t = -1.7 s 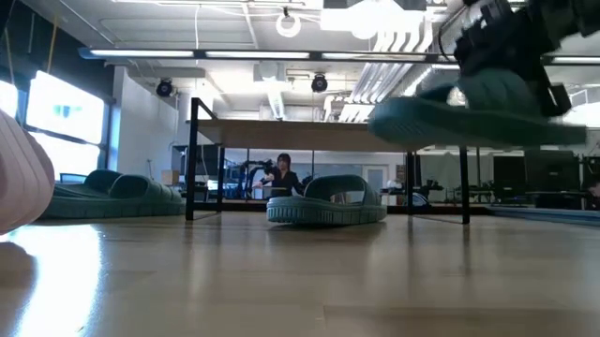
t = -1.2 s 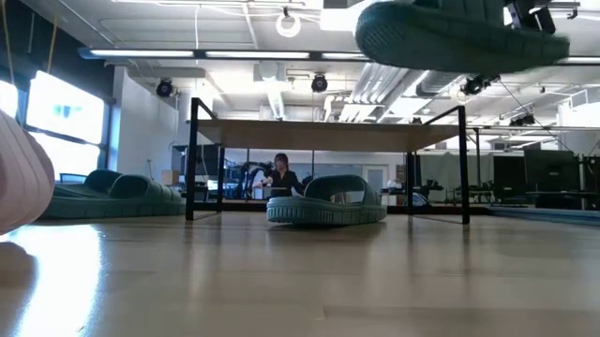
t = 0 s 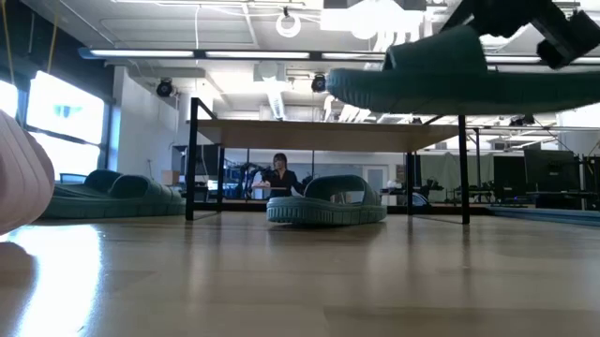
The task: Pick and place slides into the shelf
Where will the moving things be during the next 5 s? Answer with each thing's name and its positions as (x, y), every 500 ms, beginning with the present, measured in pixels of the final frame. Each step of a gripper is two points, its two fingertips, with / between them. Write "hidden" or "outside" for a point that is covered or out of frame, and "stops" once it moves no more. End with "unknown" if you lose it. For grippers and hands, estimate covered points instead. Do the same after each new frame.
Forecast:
teal slide sandal: (461, 80) (426, 124) (424, 155) (441, 195) (440, 200) (435, 206) (427, 216) (427, 216) (434, 215) (440, 214) (458, 216)
robot's left gripper: outside outside outside outside outside outside outside (211, 80)/(211, 80) (210, 221)/(209, 221) (250, 219)/(250, 219) (307, 211)/(307, 211)
robot's right gripper: (436, 46)/(436, 46) (398, 85)/(398, 85) (390, 102)/(390, 102) (415, 134)/(415, 134) (413, 127)/(431, 146) (409, 87)/(435, 117) (474, 75)/(488, 94) (496, 147)/(496, 148) (501, 172)/(501, 172) (533, 210)/(533, 210) outside

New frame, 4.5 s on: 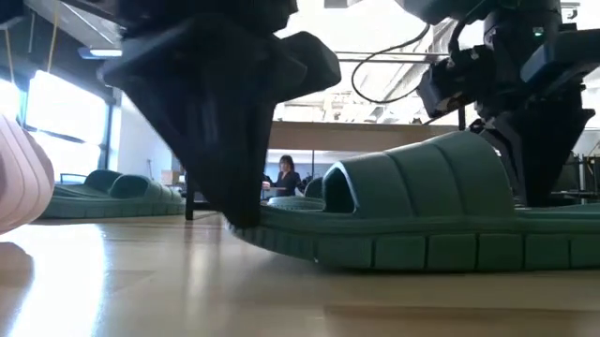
teal slide sandal: (440, 214) (458, 216) (484, 213) (498, 212) (501, 212) (514, 212) (523, 212) stops
robot's left gripper: (250, 219)/(250, 219) (307, 211)/(307, 211) (369, 198)/(369, 198) (397, 187)/(397, 187) (343, 189)/(342, 189) (410, 226)/(410, 226) (406, 218)/(406, 218) (416, 214)/(416, 214) (409, 209)/(409, 209) (379, 173)/(379, 173) (363, 100)/(363, 100)
robot's right gripper: (533, 210)/(533, 210) outside outside outside outside outside (598, 208)/(598, 208) (586, 207)/(586, 207) (567, 179)/(567, 179) outside outside

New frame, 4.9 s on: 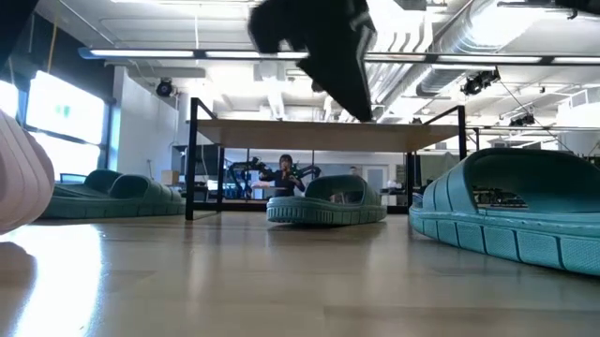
teal slide sandal: (520, 213) (520, 213) (520, 213) (519, 214) (519, 215) (513, 215) (506, 214) (498, 213) (481, 210) (461, 207) (436, 203)
robot's left gripper: (365, 114)/(365, 114) (337, 93)/(337, 93) (322, 99)/(322, 99) (278, 80)/(278, 80) (276, 46)/(276, 46) (275, 44)/(275, 44) (274, 43)/(274, 43) (282, 40)/(282, 40) (282, 40)/(282, 40) (283, 40)/(283, 40) (289, 37)/(289, 37)
robot's right gripper: outside outside outside outside outside outside outside outside (592, 251)/(592, 251) (518, 236)/(518, 236) (473, 224)/(473, 224)

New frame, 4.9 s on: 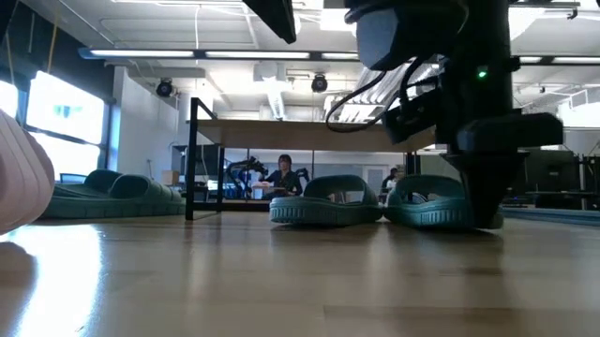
teal slide sandal: (440, 203) (422, 201) stops
teal slide sandal: (328, 203) (327, 203) (327, 203) (327, 203) (327, 203) (327, 203) (327, 203) (327, 203) (328, 203) (334, 203) (346, 203)
robot's left gripper: (289, 37)/(289, 37) (288, 37)/(288, 37) (288, 38)/(288, 38) (285, 39)/(285, 39) (218, 32)/(218, 32) outside (256, 136)/(256, 136) (246, 199)/(246, 199) (262, 210)/(262, 210) (289, 219)/(289, 219) (316, 207)/(316, 207)
robot's right gripper: (481, 227)/(481, 227) (450, 215)/(450, 215) (449, 207)/(449, 207) (454, 206)/(454, 206) (474, 174)/(474, 174) (504, 75)/(504, 75) (540, 25)/(540, 25) (587, 65)/(587, 65) (589, 114)/(589, 114) (577, 161)/(577, 161) (541, 167)/(541, 167)

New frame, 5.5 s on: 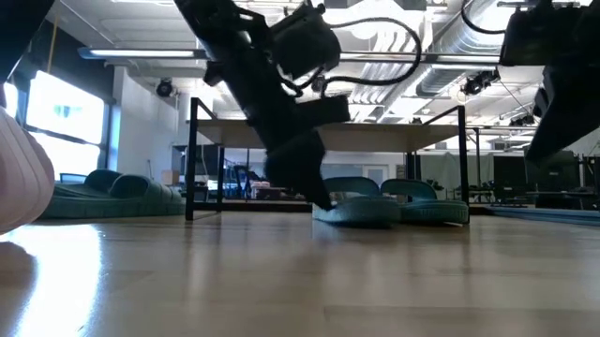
robot's left gripper: (330, 207)/(330, 207) (329, 210)/(329, 210) (325, 207)/(325, 207) (325, 201)/(325, 201) (326, 212)/(326, 212) (326, 213)/(326, 213) (304, 213)/(304, 213) (302, 216)/(302, 216) (307, 171)/(307, 171) (310, 72)/(310, 72) (284, 35)/(284, 35)
robot's right gripper: (530, 162)/(530, 162) (456, 186)/(456, 186) (396, 215)/(396, 215) (377, 209)/(377, 209) (372, 212)/(372, 212) (372, 215)/(372, 215) (371, 215)/(371, 215) (369, 206)/(369, 206) (376, 112)/(376, 112) (411, 25)/(411, 25) (455, 58)/(455, 58)

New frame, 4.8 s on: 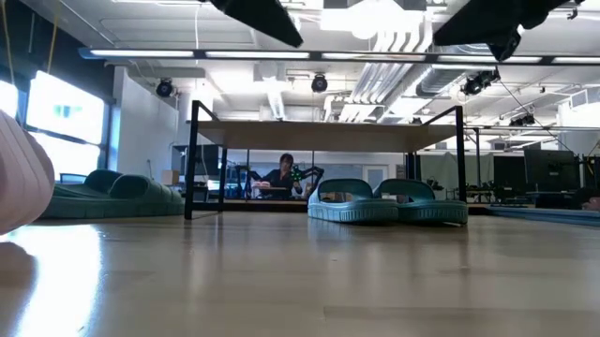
robot's left gripper: (300, 38)/(300, 38) (281, 36)/(281, 36) (277, 41)/(277, 41) (274, 44)/(274, 44) (274, 45)/(274, 45) (270, 48)/(270, 48) outside outside outside outside outside
robot's right gripper: (434, 39)/(434, 39) (470, 145)/(470, 145) (459, 219)/(459, 219) (440, 221)/(440, 221) (432, 219)/(432, 219) (435, 219)/(435, 219) (407, 201)/(407, 201) (396, 193)/(396, 193) (395, 192)/(395, 192) (393, 190)/(393, 190) (388, 186)/(388, 186)

